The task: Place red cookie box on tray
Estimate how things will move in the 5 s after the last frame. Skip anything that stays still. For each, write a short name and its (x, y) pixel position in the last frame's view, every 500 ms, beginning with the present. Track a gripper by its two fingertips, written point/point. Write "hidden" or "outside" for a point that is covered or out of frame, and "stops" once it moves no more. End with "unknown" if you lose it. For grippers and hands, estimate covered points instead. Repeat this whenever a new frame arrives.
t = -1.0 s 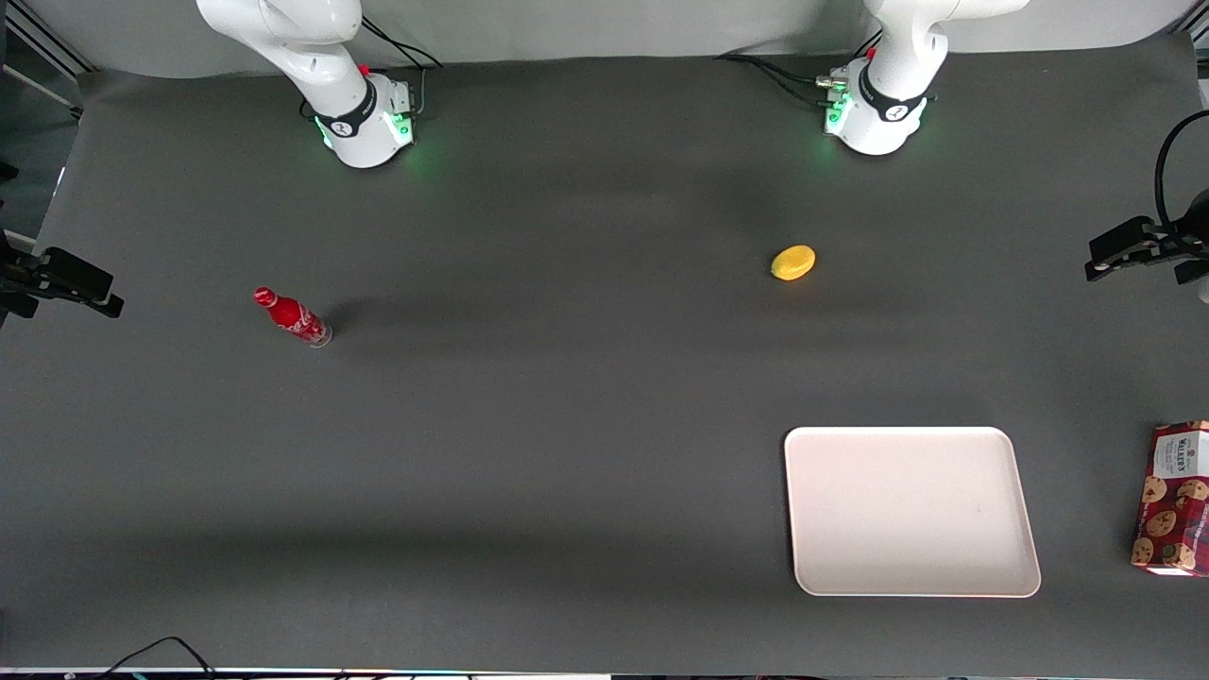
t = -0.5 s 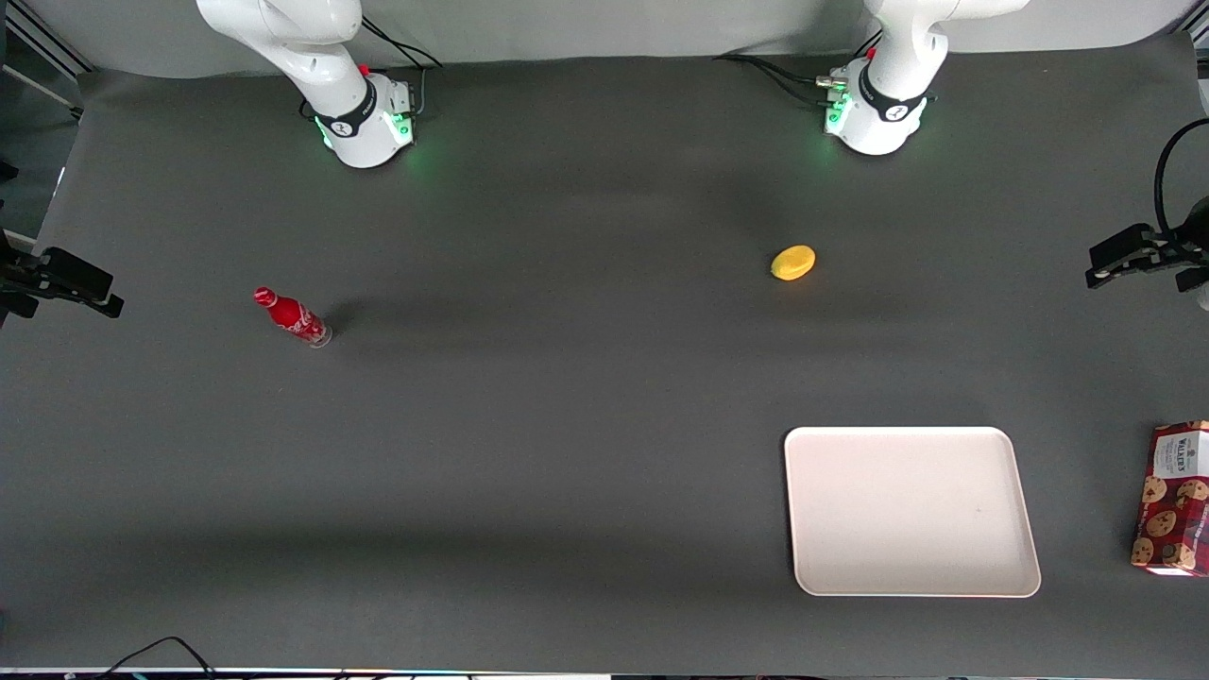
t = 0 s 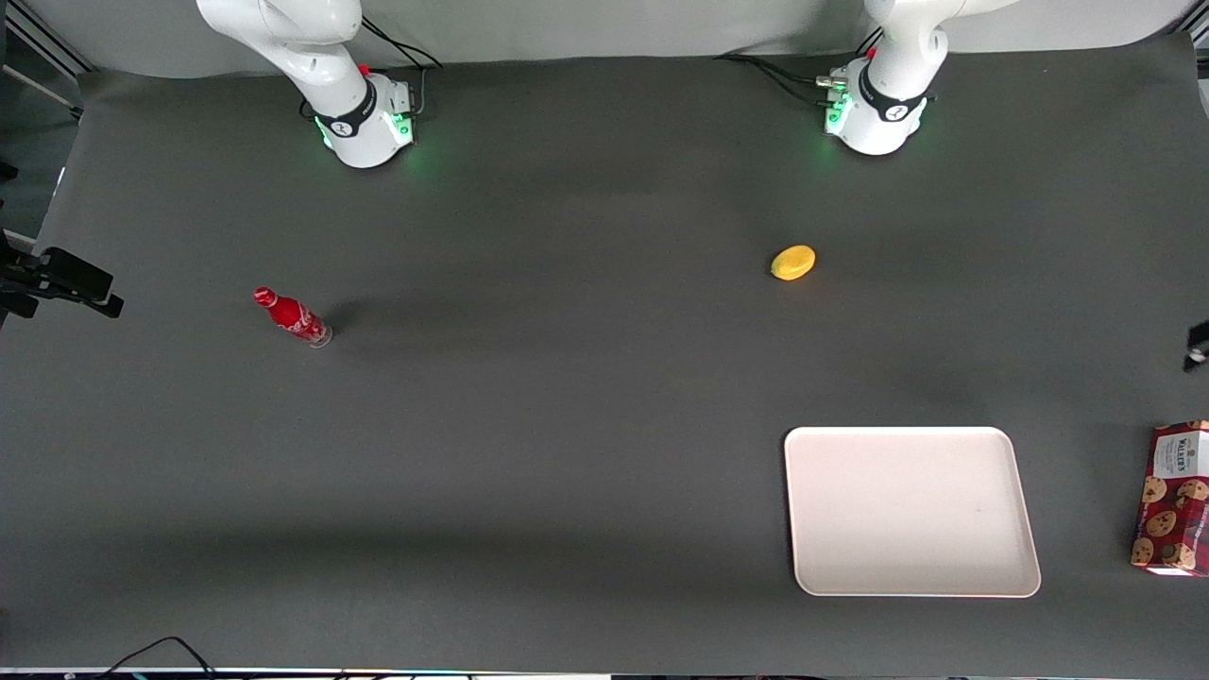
red cookie box: (1177, 499) (1177, 499) (1177, 499) (1179, 498) (1184, 497) (1188, 487) (1108, 482) (1036, 503) (1023, 507) (1010, 511) (1001, 514)
right gripper: (1184, 365)/(1190, 334) outside outside (1163, 473)/(1165, 455) (1178, 480)/(1181, 458) (1186, 480)/(1195, 455) (1096, 477)/(1105, 457) (1021, 496)/(1019, 479) (1012, 501)/(1009, 485) (1002, 505)/(999, 491) (1005, 493)/(1003, 479)

